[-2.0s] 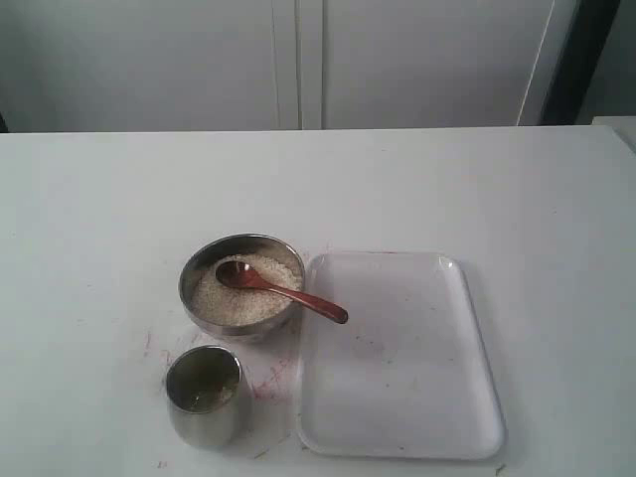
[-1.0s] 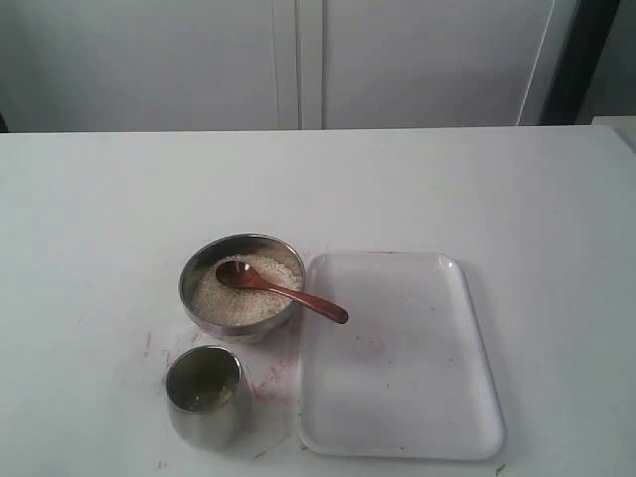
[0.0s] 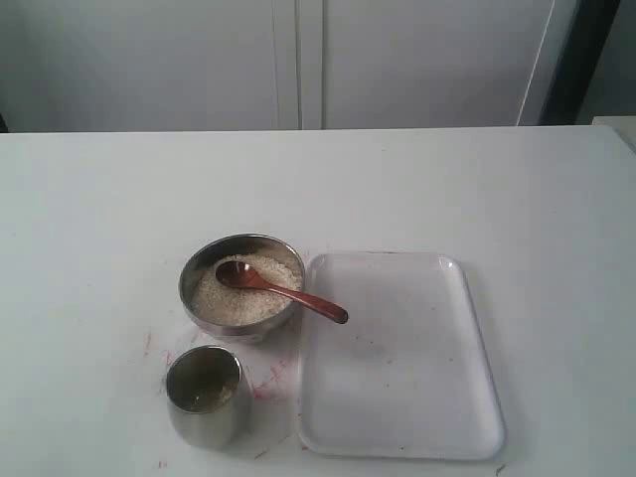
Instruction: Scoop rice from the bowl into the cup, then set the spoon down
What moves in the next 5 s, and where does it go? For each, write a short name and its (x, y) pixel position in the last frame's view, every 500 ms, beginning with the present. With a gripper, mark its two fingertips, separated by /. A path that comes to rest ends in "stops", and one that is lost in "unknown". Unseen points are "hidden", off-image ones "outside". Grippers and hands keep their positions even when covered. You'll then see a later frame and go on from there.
brown wooden spoon: (276, 289) (276, 289) (276, 289) (276, 289) (276, 289) (276, 289) (276, 289) (276, 290) (275, 287) (281, 258) (283, 234)
robot's right gripper: outside outside (475, 162)/(475, 162) (350, 240)/(350, 240) (339, 296)/(351, 280) (295, 311)/(319, 270) (305, 340)/(327, 300) (306, 329)/(320, 307) (310, 325)/(318, 312) (307, 306)/(315, 292) (346, 233)/(347, 213)

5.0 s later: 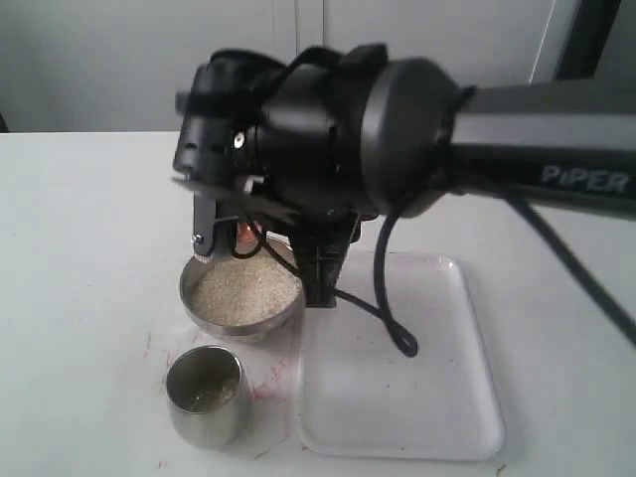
brown wooden spoon: (283, 234) hidden hidden (280, 290) (278, 286) (280, 278) (281, 279) (241, 354) (289, 392) (286, 373) (283, 354)
robot's right gripper: (346, 233)/(347, 213) (364, 262)/(362, 244) (357, 289)/(357, 271) (339, 318)/(344, 301) (329, 307)/(337, 291) (324, 311)/(333, 294) (337, 314)/(346, 293) (306, 413)/(315, 386) (357, 426)/(363, 400) (361, 390)/(365, 365) (357, 376)/(359, 351)

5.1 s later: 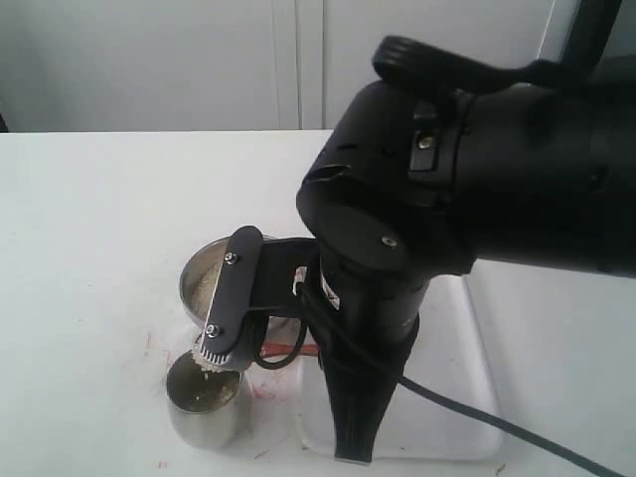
brown wooden spoon: (282, 350) (281, 349) (279, 347) hidden hidden (283, 324) (307, 271) (408, 258) (451, 285) (428, 311) (405, 336)
robot's right gripper: (357, 374)/(359, 349) (356, 367)/(355, 343) (353, 355)/(351, 331) (354, 342)/(349, 319) (354, 323)/(345, 300) (333, 294)/(322, 272) (345, 305)/(345, 279) (469, 298)/(493, 283) (468, 444)/(495, 438) (445, 308)/(468, 307) (402, 383)/(421, 382)

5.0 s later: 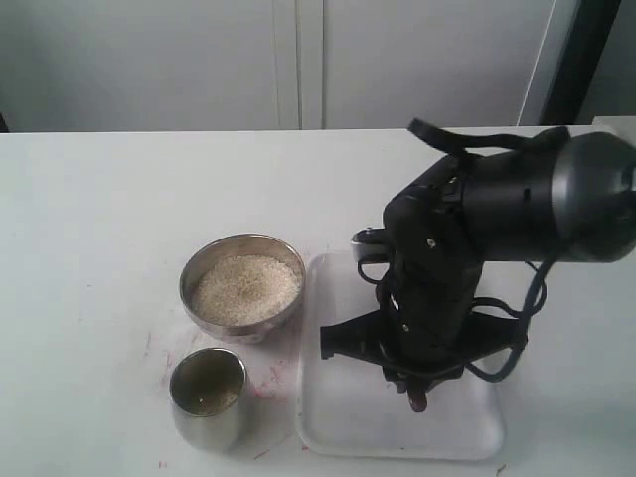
brown wooden spoon: (405, 336) (386, 330) (394, 332) stops
robot's right gripper: (402, 383)/(421, 382) (376, 373)/(394, 375) (385, 372)/(404, 374) (386, 372)/(408, 373) (402, 313)/(427, 314) (543, 406)/(551, 403) outside outside outside outside outside

